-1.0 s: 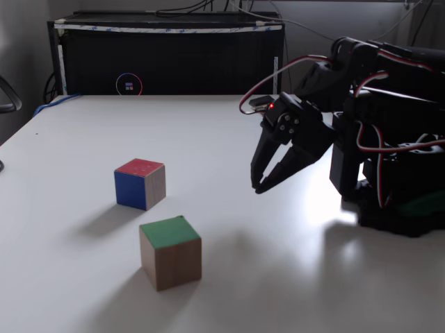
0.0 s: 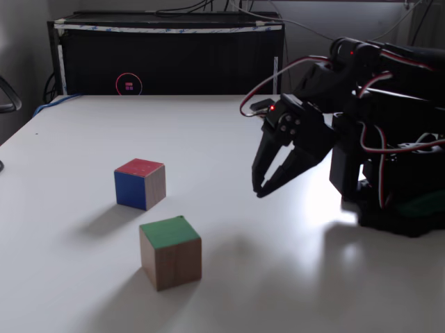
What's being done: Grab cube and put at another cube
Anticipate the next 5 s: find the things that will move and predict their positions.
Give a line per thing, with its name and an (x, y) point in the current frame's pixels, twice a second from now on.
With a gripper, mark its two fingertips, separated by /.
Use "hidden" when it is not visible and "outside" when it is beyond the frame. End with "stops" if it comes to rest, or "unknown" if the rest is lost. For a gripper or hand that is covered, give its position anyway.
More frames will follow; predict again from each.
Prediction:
wooden cube with green face: (171, 253) (171, 253) (171, 253) (171, 253) (171, 253) (171, 253) (173, 252) (175, 245) (169, 222) (161, 190) (154, 157)
gripper: (260, 196)/(260, 196) (254, 201)/(234, 192) (235, 200)/(197, 192) (237, 199)/(184, 194) (218, 205)/(150, 205) (212, 231)/(145, 245) (201, 246)/(137, 263) (203, 253)/(162, 265) (176, 210)/(133, 210) (151, 149)/(116, 142) (161, 147)/(129, 141)

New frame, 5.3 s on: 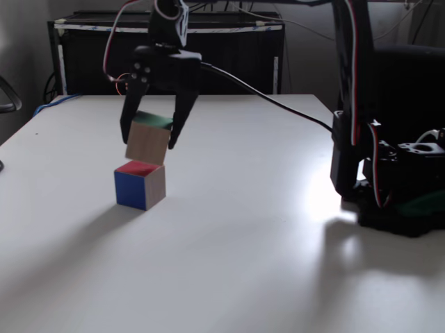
wooden cube with green face: (149, 138) (147, 144) (146, 147) (144, 148) stops
gripper: (166, 150)/(134, 146) (165, 154)/(133, 150) (161, 157)/(130, 154) (162, 159)/(122, 156) (167, 152)/(112, 150) (195, 118)/(129, 108) (238, 181)/(220, 173) (246, 209)/(246, 209) (259, 199)/(259, 199) (261, 198)/(261, 198) (260, 195)/(260, 195)

